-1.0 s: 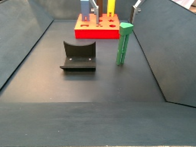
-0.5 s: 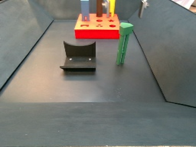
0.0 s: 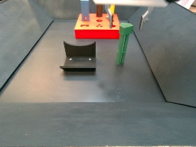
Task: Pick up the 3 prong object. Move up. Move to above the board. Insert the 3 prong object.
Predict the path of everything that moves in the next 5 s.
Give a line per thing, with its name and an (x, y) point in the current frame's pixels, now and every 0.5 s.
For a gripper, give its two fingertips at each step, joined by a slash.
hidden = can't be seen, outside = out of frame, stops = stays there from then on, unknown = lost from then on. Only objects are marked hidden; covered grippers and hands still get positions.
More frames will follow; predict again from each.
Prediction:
green three-prong peg: (124, 43) (123, 43) (124, 42) (125, 40) (126, 32) (124, 19) (120, 6) (117, 2) (111, 0) hidden (104, 1)
gripper: (113, 28)/(138, 30) (119, 32)/(130, 33) (120, 32)/(131, 33) (121, 33)/(132, 33) (123, 19)/(135, 19) (117, 2)/(130, 2) outside outside outside outside outside

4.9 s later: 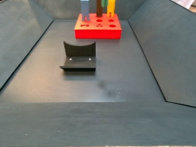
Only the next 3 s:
green three-prong peg: (104, 1) (102, 3) (99, 7) (98, 9) (99, 10) (99, 10) (99, 12)
gripper: outside outside outside outside outside outside (97, 1)/(103, 2)

